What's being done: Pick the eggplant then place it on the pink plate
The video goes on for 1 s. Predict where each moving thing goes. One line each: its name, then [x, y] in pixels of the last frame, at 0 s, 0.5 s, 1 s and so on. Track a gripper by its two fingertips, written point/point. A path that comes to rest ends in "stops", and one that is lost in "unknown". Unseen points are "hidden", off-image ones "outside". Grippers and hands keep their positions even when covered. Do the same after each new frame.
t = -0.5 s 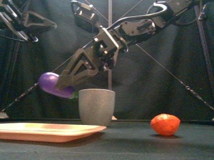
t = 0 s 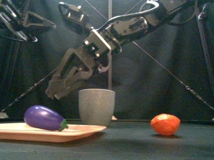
right gripper: [46, 93]/[55, 97] [95, 30]/[95, 44] [142, 11]/[135, 27]

